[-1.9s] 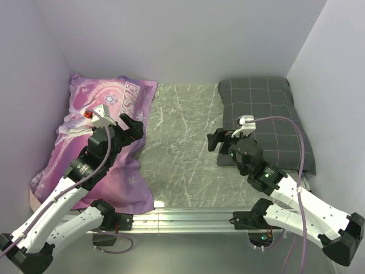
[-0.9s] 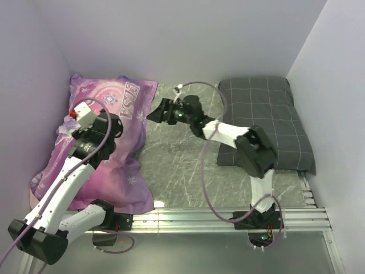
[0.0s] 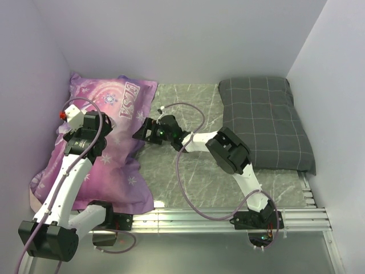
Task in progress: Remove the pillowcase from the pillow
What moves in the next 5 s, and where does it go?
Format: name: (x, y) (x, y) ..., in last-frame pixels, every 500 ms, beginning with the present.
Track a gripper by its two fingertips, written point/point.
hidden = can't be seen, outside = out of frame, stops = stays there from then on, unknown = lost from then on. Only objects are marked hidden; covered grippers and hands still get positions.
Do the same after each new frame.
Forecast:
pink and purple pillowcase: (99, 147) (105, 146) (123, 141) (142, 138) (148, 146) (152, 147) (149, 141) (148, 140) (148, 140) (148, 140) (145, 137)
robot's left gripper: (84, 143)/(101, 128) (86, 142)/(103, 128) (92, 125)/(109, 112) (100, 88)/(120, 78) (115, 92)/(134, 86) (99, 61)/(121, 53) (119, 107)/(139, 101) (159, 115)/(180, 114) (182, 118)/(201, 121) (180, 120)/(180, 120) (132, 120)/(132, 120)
robot's right gripper: (133, 137)/(144, 140) (132, 131)/(132, 131) (148, 124)/(148, 124) (143, 112)/(143, 112) (131, 112)/(131, 112) (146, 98)/(146, 98) (144, 94)/(158, 92) (207, 96)/(222, 99) (216, 128)/(227, 131) (211, 131)/(214, 132) (219, 130)/(219, 130)

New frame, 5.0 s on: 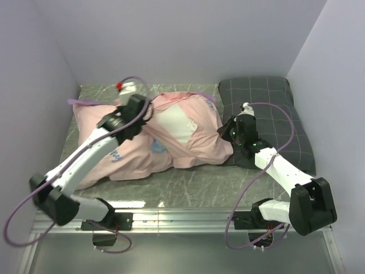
pink and purple pillowcase: (145, 137) (143, 137) (142, 136) (141, 136) (140, 136) (140, 136) (137, 134) (129, 128) (129, 133) (131, 140) (131, 140)
white pillow: (151, 135) (149, 135) (148, 134) (148, 134) (147, 134) (147, 134) (144, 132) (139, 125) (138, 132) (140, 140) (143, 140)
robot's left gripper: (135, 118)/(135, 118) (139, 130)/(139, 130) (137, 125)/(137, 125) (132, 122)/(132, 122) (134, 110)/(145, 108) (177, 122)/(198, 128) (183, 133)/(183, 134) (169, 107)/(169, 107) (162, 131)/(162, 131) (165, 143)/(165, 143) (164, 146)/(164, 146)
robot's right gripper: (218, 130)/(218, 130) (197, 130)/(211, 131) (204, 141)/(207, 141) (211, 147)/(211, 147) (206, 147)/(206, 147) (206, 147)/(206, 147) (206, 145)/(206, 145) (206, 136)/(206, 136) (203, 135)/(203, 135) (200, 137)/(213, 136) (204, 127)/(207, 128)

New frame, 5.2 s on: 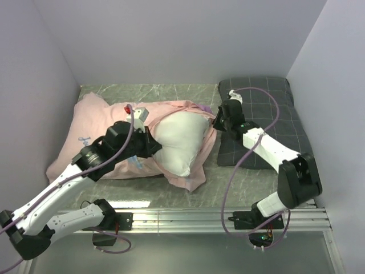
pink and purple pillowcase: (131, 140) (131, 145) (132, 142) (136, 138) (136, 138) (137, 137) (137, 137) (137, 137) (137, 137) (136, 135) (131, 138)
white pillow: (144, 140) (146, 139) (147, 132) (148, 129) (148, 128) (149, 129) (149, 129) (149, 129) (149, 129) (154, 128) (159, 130)
robot's left gripper: (161, 146)/(161, 146) (146, 139)/(146, 139) (165, 98)/(165, 98) (174, 99)/(174, 99) (178, 104)/(178, 104) (156, 111)/(173, 109) (144, 143)/(160, 141) (141, 140)/(155, 137) (150, 138)/(150, 138) (96, 114)/(96, 114) (94, 118)/(94, 117)
robot's right gripper: (214, 122)/(215, 122) (199, 121)/(199, 121) (189, 135)/(197, 137) (207, 124)/(220, 123) (188, 121)/(205, 119) (200, 117)/(200, 117) (198, 118)/(199, 118) (198, 119)/(199, 119) (198, 119)/(199, 119) (216, 101)/(216, 101) (213, 118)/(214, 118)

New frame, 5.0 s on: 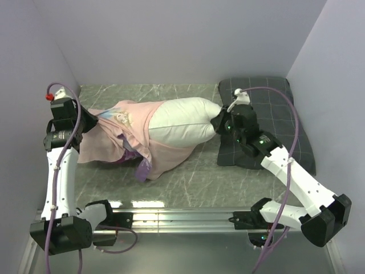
pink and purple pillowcase: (131, 139) (118, 140) (115, 127) (122, 138) (125, 146) (124, 144) (121, 142) (121, 141) (121, 140) (118, 138) (116, 135)
white pillow: (160, 130) (148, 128) (155, 130) (157, 130) (156, 131) (152, 134) (148, 137) (148, 136) (147, 134) (146, 133) (152, 129)
robot's left gripper: (95, 118)/(96, 117) (117, 100)/(118, 100) (135, 100)/(137, 100) (148, 125)/(157, 126) (141, 115)/(156, 116) (118, 53)/(139, 49) (133, 135)/(151, 131) (138, 135)/(138, 135) (141, 128)/(149, 128) (150, 143)/(173, 144) (134, 133)/(134, 133)
robot's right gripper: (212, 120)/(213, 120) (190, 115)/(192, 115) (181, 124)/(183, 123) (184, 105)/(186, 104) (178, 99)/(182, 99) (172, 102)/(180, 102) (176, 109)/(188, 110) (188, 103)/(203, 103) (185, 138)/(186, 138) (184, 133)/(184, 133) (193, 124)/(193, 124)

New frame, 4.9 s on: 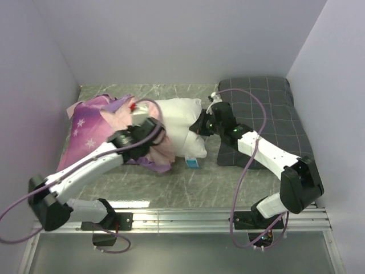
pink and purple pillowcase: (115, 135) (117, 132) (117, 132) (117, 132) (119, 128) (121, 128) (123, 130) (123, 131) (126, 123) (129, 122) (130, 119)
white pillow: (149, 130) (166, 125) (167, 125) (167, 125) (167, 122) (171, 124) (171, 127) (173, 127) (177, 124) (177, 122) (177, 120)
robot's left gripper: (142, 137)/(142, 137) (101, 132)/(101, 132) (109, 137)/(109, 137) (111, 136)/(111, 136) (109, 110)/(109, 110) (122, 87)/(140, 84) (135, 114)/(154, 114) (148, 119)/(151, 119) (84, 110)/(84, 110) (84, 114)/(95, 106) (117, 122)/(135, 115)
robot's right gripper: (191, 128)/(191, 128) (215, 115)/(215, 115) (193, 113)/(209, 112) (163, 150)/(178, 140) (166, 124)/(166, 124) (172, 111)/(172, 111) (170, 106)/(170, 106) (172, 108)/(172, 108) (185, 100)/(185, 100) (184, 101)/(184, 101) (184, 96)/(184, 96)

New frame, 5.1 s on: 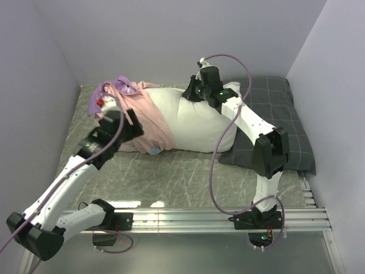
pink and purple pillowcase: (130, 118) (130, 118) (128, 125) (123, 130) (116, 132) (118, 133) (120, 128) (120, 128) (120, 125) (121, 123) (134, 134)
white pillow: (177, 120) (177, 120) (169, 115) (167, 115) (167, 119) (169, 120) (169, 119) (169, 119) (172, 117) (173, 115) (184, 116)
robot's left gripper: (123, 130)/(140, 125) (141, 139)/(141, 139) (136, 134)/(136, 134) (130, 136)/(130, 136) (82, 126)/(82, 126) (103, 127)/(119, 119) (130, 154)/(148, 150) (134, 147)/(134, 147) (134, 142)/(134, 142) (133, 141)/(133, 141) (119, 111)/(119, 111)
robot's right gripper: (184, 96)/(184, 96) (181, 94)/(187, 94) (184, 110)/(201, 108) (179, 128)/(184, 127) (183, 116)/(183, 116) (187, 121)/(187, 121) (186, 119)/(186, 119) (186, 121)/(186, 121) (164, 139)/(181, 130) (177, 137)/(181, 135) (179, 100)/(179, 100)

